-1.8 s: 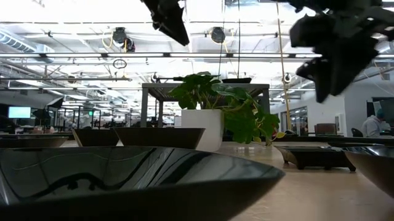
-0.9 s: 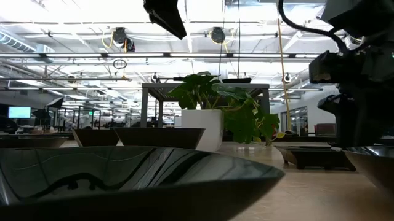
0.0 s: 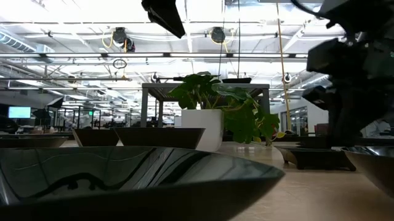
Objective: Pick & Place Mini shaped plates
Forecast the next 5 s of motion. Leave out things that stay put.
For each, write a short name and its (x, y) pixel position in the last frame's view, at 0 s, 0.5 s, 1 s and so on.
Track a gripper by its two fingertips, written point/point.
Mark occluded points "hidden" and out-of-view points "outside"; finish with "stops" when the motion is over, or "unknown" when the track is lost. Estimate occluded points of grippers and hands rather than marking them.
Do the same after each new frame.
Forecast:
small flat black square plate: (326, 145) (305, 146) stops
robot's left gripper: (183, 38)/(184, 35) (183, 37)/(184, 34) (175, 34)/(176, 30) (175, 35)/(176, 30) (170, 36)/(173, 31) (160, 34)/(163, 27) (155, 22)/(158, 12) outside stops
robot's right gripper: (330, 148)/(330, 148) (308, 155)/(305, 154) (298, 97)/(286, 100) (276, 46)/(269, 49) (258, 34)/(256, 40) (248, 34)/(241, 44) (194, 65)/(189, 72) (161, 112)/(160, 114) (163, 111)/(162, 115) (175, 128)/(172, 128) (197, 155)/(184, 143)

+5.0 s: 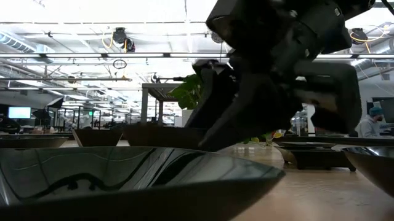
small black angular bowl: (165, 139) (169, 141) (164, 134) hidden hidden hidden (236, 74) (236, 76) (236, 79) stops
robot's right gripper: (197, 155)/(184, 143) (196, 155)/(185, 140) (193, 148)/(192, 147) (183, 87)/(183, 87) outside (241, 29)/(241, 29) (241, 70)/(241, 70) (241, 73)/(241, 72) (251, 38)/(250, 41) (324, 40)/(311, 53) outside

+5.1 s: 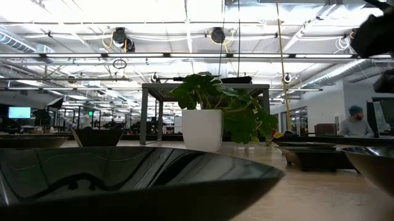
small black angular bowl: hidden hidden hidden hidden (331, 40) (251, 50) (241, 65) (238, 77) stops
robot's right gripper: outside outside outside outside (304, 49)/(304, 49) (254, 49)/(254, 49) (244, 63)/(244, 63) (243, 65)/(243, 65) (250, 39)/(249, 43) (297, 80)/(289, 85) (328, 115)/(313, 116)

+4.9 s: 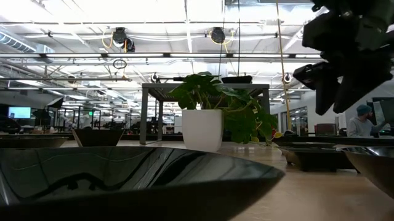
small flat black square plate: (305, 146) (305, 146) (303, 145) (279, 131) (223, 110) (179, 147) (177, 147) (177, 147) (177, 147) (176, 124) (174, 86)
robot's left gripper: outside (154, 6)/outside (154, 6)/outside (154, 6)/outside (159, 1)/outside outside outside (159, 55)/(151, 52) (149, 128)/(129, 131) (160, 160)/(139, 166) (145, 160)/(143, 160)
robot's right gripper: (331, 114)/(317, 116) (329, 145)/(310, 142) (300, 155)/(293, 151) (271, 119)/(271, 119) (215, 91)/(215, 91) (175, 117)/(174, 116) (221, 26)/(212, 36) (289, 31)/(278, 42) (312, 44)/(299, 55) (322, 57)/(309, 66) (322, 55)/(309, 64)

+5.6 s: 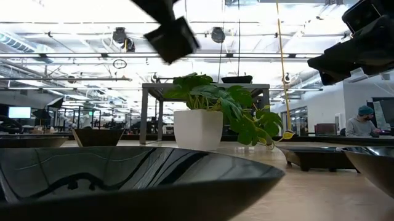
small flat black square plate: (172, 41) (172, 35) (171, 71) (168, 80) stops
robot's left gripper: (177, 33)/(176, 32) (179, 33)/(180, 34) (178, 64)/(179, 64) (180, 72)/(181, 72) (167, 65)/(169, 65) (163, 66)/(158, 69) (166, 76)/(162, 78) (166, 77)/(162, 79) (169, 80)/(165, 82) stops

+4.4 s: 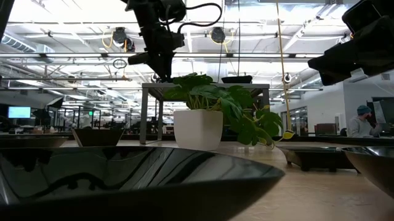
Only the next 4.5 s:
robot's left gripper: (170, 79)/(166, 81) (170, 79)/(166, 81) (169, 78)/(166, 80) (167, 78)/(163, 80) (168, 67)/(164, 70) (168, 66)/(162, 70) (167, 73)/(165, 75) (168, 82)/(165, 84) (168, 84)/(167, 84) (167, 81)/(167, 81)

